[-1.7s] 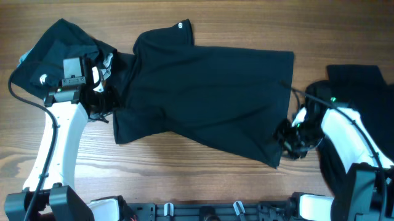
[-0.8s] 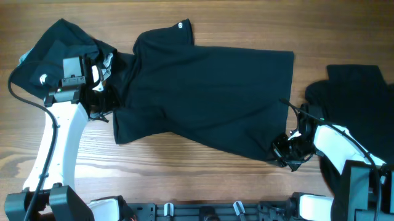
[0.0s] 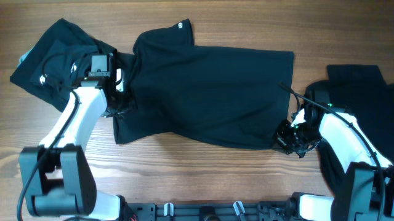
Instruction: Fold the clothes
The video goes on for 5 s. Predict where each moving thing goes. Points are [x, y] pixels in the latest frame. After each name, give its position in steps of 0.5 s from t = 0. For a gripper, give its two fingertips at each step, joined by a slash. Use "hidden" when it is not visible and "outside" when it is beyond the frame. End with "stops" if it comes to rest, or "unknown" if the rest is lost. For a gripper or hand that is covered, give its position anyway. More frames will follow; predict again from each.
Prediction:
dark T-shirt: [201, 91] [201, 91] [201, 91] [201, 91] [201, 89] [201, 86] stops
robot's left gripper: [118, 108]/[133, 105] [119, 111]/[129, 108] [122, 114]/[130, 112] [125, 115]/[125, 115] [120, 94]/[121, 94] [129, 82]/[129, 82] [127, 81]/[127, 81] [126, 74]/[126, 74] [112, 96]/[129, 93] [119, 113]/[128, 111] [125, 113]/[125, 113]
robot's right gripper: [271, 147]/[271, 147] [271, 146]/[271, 147] [271, 146]/[271, 147] [271, 146]/[271, 147] [272, 141]/[273, 142] [267, 126]/[268, 127] [281, 121]/[282, 122] [282, 113]/[282, 114] [284, 121]/[292, 134] [284, 124]/[295, 136] [282, 126]/[283, 127]

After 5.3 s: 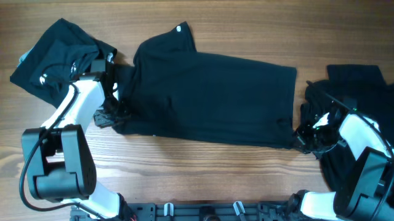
dark T-shirt: [204, 95] [204, 95] [204, 93] [201, 95] [194, 98] [191, 99] [192, 100] [197, 105] stops
robot's left gripper: [120, 122]/[120, 122] [99, 120]/[121, 112] [105, 94]/[127, 85] [125, 135]/[126, 134] [107, 122]/[119, 117] [130, 39]/[146, 35] [143, 54]/[155, 52] [140, 48]/[156, 47] [146, 45]/[161, 45] [161, 50]/[162, 50] [152, 30]/[166, 33]
robot's right gripper: [290, 145]/[291, 146] [309, 113]/[318, 122] [308, 109]/[322, 123] [308, 104]/[322, 118] [289, 102]/[301, 112] [275, 80]/[284, 88] [267, 92]/[267, 92] [282, 119]/[282, 119] [288, 102]/[299, 109] [287, 100]/[298, 107] [287, 99]/[298, 106]

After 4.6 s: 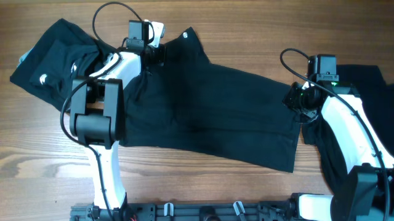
robot's left gripper: [161, 50]/[161, 50] [155, 32]/[168, 35] [175, 44]/[177, 44] [170, 41]/[170, 41] [161, 46]/[175, 49] [165, 51]/[172, 52] [169, 19]/[169, 19] [156, 38]/[169, 39] [161, 49]/[172, 50] [171, 30]/[171, 30] [168, 71]/[174, 71]
robot's right gripper: [287, 100]/[298, 107] [287, 99]/[298, 106] [286, 102]/[298, 109] [286, 102]/[297, 109] [286, 101]/[297, 108] [286, 102]/[297, 108] [286, 92]/[298, 99] [283, 91]/[296, 99] stops

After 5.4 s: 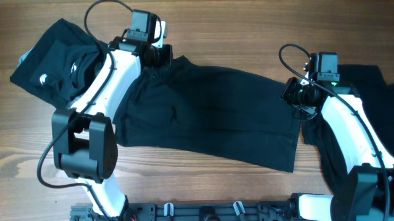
robot's left gripper: [167, 60]/[167, 60] [166, 42]/[174, 43] [179, 71]/[181, 71] [168, 57]/[180, 58] [172, 69]/[175, 70] [188, 56]/[192, 56] [163, 59]/[172, 60] [165, 73]/[170, 73] [162, 62]/[169, 62] [159, 64]/[166, 64] [170, 71]/[170, 71]

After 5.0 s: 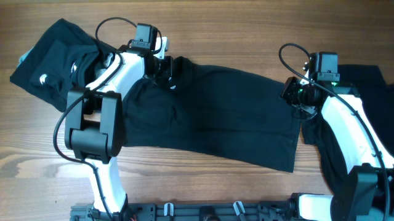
robot's left gripper: [170, 71]/[170, 71] [147, 47]/[147, 47] [145, 50]/[152, 50] [153, 54]/[163, 54] [160, 55]/[172, 56] [178, 57]/[179, 57] [177, 53]/[177, 53] [144, 58]/[153, 57] [155, 59]/[155, 59] [146, 37]/[146, 37] [140, 57]/[140, 57]
robot's right gripper: [281, 92]/[294, 100] [282, 72]/[297, 80] [292, 78]/[306, 86] [294, 81]/[301, 85] [302, 76]/[303, 76] [303, 76]/[303, 76] [302, 88]/[302, 89] [303, 86]/[304, 86] [304, 84]/[304, 85] [304, 82]/[305, 82] [306, 93]/[306, 94]

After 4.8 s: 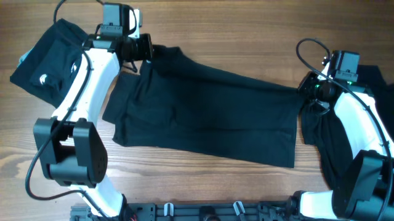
dark T-shirt: [201, 109] [199, 117] [198, 120] [198, 121] [198, 121] [197, 122] [196, 123] [196, 123] [203, 119] [202, 116] [200, 115]
robot's left gripper: [146, 48]/[146, 48] [133, 73]/[133, 73] [119, 87]/[119, 87] [119, 90]/[119, 90] [119, 90]/[119, 90] [113, 90]/[113, 90] [110, 91]/[115, 91] [109, 89]/[117, 88] [109, 86]/[117, 86] stops
robot's right gripper: [305, 88]/[305, 89] [303, 103]/[305, 104] [300, 108]/[303, 109] [292, 105]/[310, 113] [289, 118]/[289, 119] [298, 116]/[298, 116] [291, 123]/[312, 137] [280, 129]/[297, 143] [282, 131]/[283, 132] [280, 94]/[281, 94] [208, 100]/[216, 102]

